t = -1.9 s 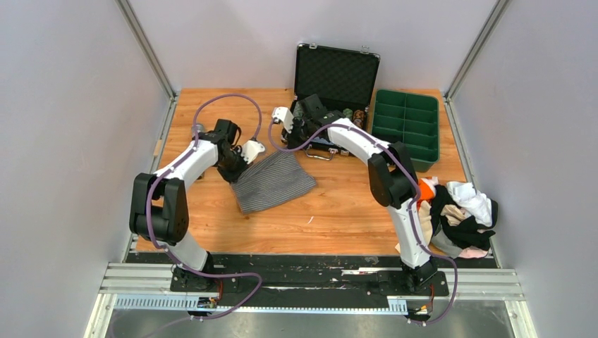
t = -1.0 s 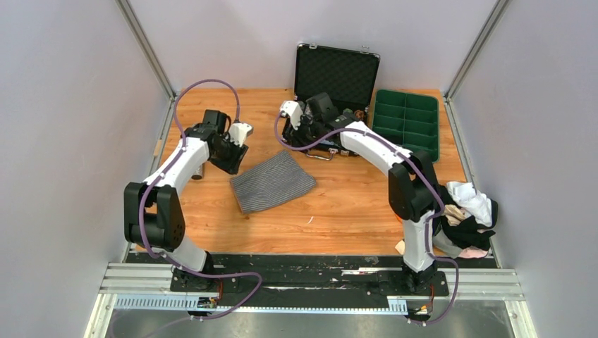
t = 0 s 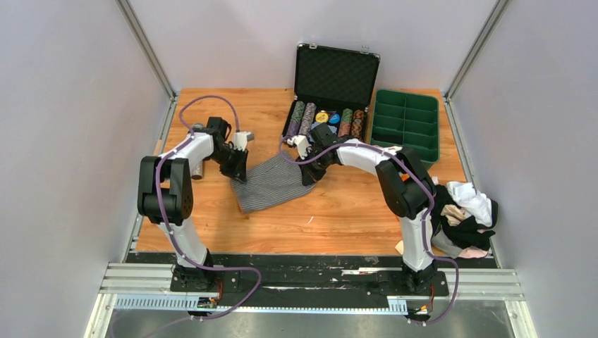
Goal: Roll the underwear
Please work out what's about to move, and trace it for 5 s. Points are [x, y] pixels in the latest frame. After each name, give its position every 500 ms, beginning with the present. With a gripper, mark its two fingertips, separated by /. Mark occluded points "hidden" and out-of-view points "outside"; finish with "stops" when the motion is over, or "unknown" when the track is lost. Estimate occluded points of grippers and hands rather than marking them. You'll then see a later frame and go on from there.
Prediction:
grey striped underwear: [274, 182] [273, 182] [272, 182] [270, 182] [270, 182] [271, 182] [271, 186] [279, 201] [283, 210] stops
robot's left gripper: [245, 181]/[246, 182] [233, 173]/[244, 176] [228, 180]/[237, 182] [225, 170]/[234, 170] [225, 178]/[233, 178] [228, 180]/[232, 180] [232, 186]/[232, 186] [236, 190]/[236, 190] [250, 202]/[250, 202] [249, 199]/[249, 199] [249, 197]/[249, 197]
robot's right gripper: [305, 183]/[305, 183] [302, 171]/[304, 167] [303, 175]/[305, 171] [302, 178]/[305, 174] [302, 179]/[304, 175] [302, 181]/[304, 177] [296, 174]/[298, 169] [299, 182]/[300, 180] [314, 203]/[316, 198] [303, 185]/[307, 176] [305, 187]/[309, 178]

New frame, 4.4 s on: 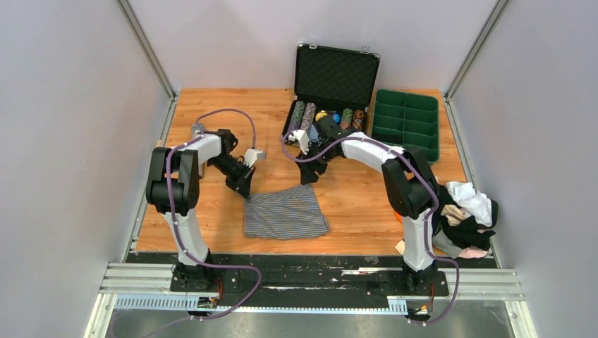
grey striped underwear: [284, 214] [283, 213] [282, 212] [281, 211] [281, 209] [279, 197] stops
robot's left gripper: [249, 199]/[249, 199] [249, 197]/[249, 197] [249, 195]/[249, 195] [248, 193]/[248, 193] [248, 193]/[248, 193] [248, 173]/[248, 173] [243, 189]/[243, 189] [241, 199]/[241, 199] [243, 192]/[243, 192] [244, 182]/[244, 182] [245, 182]/[245, 182]
robot's right gripper: [302, 183]/[307, 174] [305, 187]/[309, 178] [305, 186]/[308, 179] [306, 188]/[308, 182] [307, 183]/[307, 183] [309, 174]/[310, 173] [305, 192]/[305, 192] [306, 202]/[306, 201] [305, 181]/[305, 180] [301, 180]/[302, 175] [300, 183]/[301, 178]

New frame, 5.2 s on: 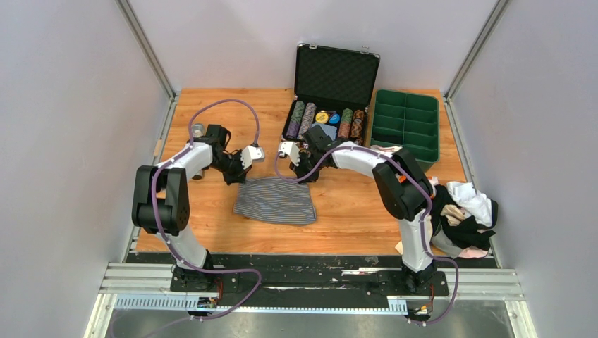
grey striped underwear: [276, 201] [280, 199] [285, 197] [287, 200] [288, 206] [290, 211] [291, 217] stops
robot's left gripper: [245, 182]/[245, 182] [245, 174]/[245, 174] [250, 189]/[250, 189] [249, 199]/[249, 199] [252, 209]/[252, 209] [254, 217]/[254, 217] stops
robot's right gripper: [300, 182]/[300, 181] [307, 166]/[307, 166] [313, 175]/[313, 174] [314, 190]/[314, 189] [317, 197]/[318, 196] [322, 206]/[322, 205] [323, 221]/[323, 220] [328, 245]/[324, 239] [323, 207]/[323, 205] [312, 219]/[312, 216] [315, 240]/[311, 227]

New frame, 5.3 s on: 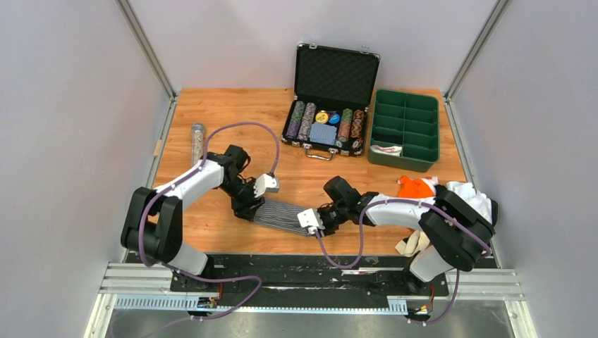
grey striped underwear: [286, 218] [285, 205] [292, 195] [294, 192] [292, 194] stops
robot's left gripper: [253, 212]/[254, 221] [247, 183]/[253, 188] [252, 180]/[259, 180] [268, 188]/[274, 187] [272, 208]/[278, 208] [280, 209]/[290, 211] [268, 199]/[286, 199] [270, 218]/[282, 213] [274, 218]/[285, 214] stops
robot's right gripper: [312, 234]/[309, 225] [315, 201]/[312, 195] [331, 185]/[324, 173] [311, 193]/[311, 184] [312, 196]/[315, 195] [299, 183]/[304, 182] [312, 197]/[320, 195] [301, 217]/[307, 217] [291, 220]/[300, 221] [291, 221]/[297, 222] [293, 219]/[294, 219]

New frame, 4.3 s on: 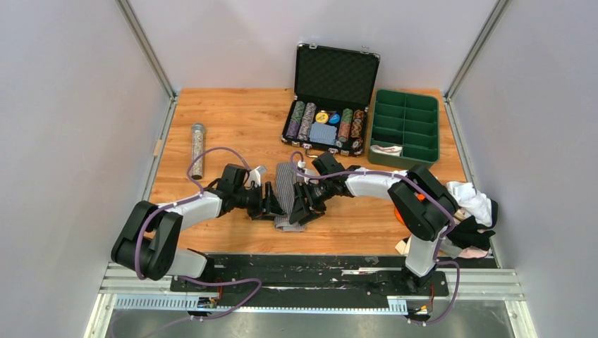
robot's left gripper: [277, 218]/[286, 215] [276, 219]/[288, 214] [274, 220]/[287, 215] [275, 200]/[289, 202] [286, 219]/[280, 240] [290, 228]/[281, 242] [291, 225]/[282, 236] [288, 225]/[286, 227] [290, 226]/[290, 226] stops
robot's right gripper: [290, 222]/[299, 223] [291, 219]/[292, 219] [301, 222]/[301, 222] [303, 226]/[303, 227] [300, 227]/[301, 227] [300, 227]/[301, 227] [299, 227]/[300, 227] [298, 227]/[299, 227] [300, 221]/[306, 212] [301, 235]/[303, 213] [299, 231]/[301, 207]

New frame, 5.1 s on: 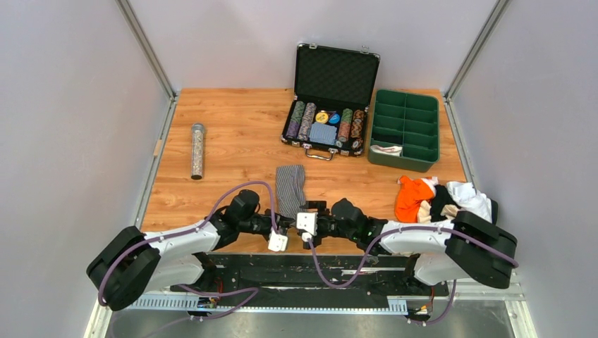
robot's left gripper: [293, 224]/[293, 224] [294, 221]/[294, 221] [293, 220]/[293, 220] [285, 202]/[285, 218] [250, 190]/[257, 212] [248, 195]/[254, 216] [282, 216]/[277, 234] [293, 212]/[286, 226] [289, 211]/[285, 221] [291, 213]/[289, 217] [295, 211]/[294, 213]
robot's right gripper: [297, 233]/[299, 208] [294, 228]/[294, 211] [294, 222]/[294, 217] [297, 215]/[297, 213] [298, 218]/[297, 215] [293, 218]/[293, 216] [295, 215]/[295, 215] [295, 214]/[295, 215] [295, 215]/[295, 215] [295, 215]/[295, 215] [303, 193]/[306, 188]

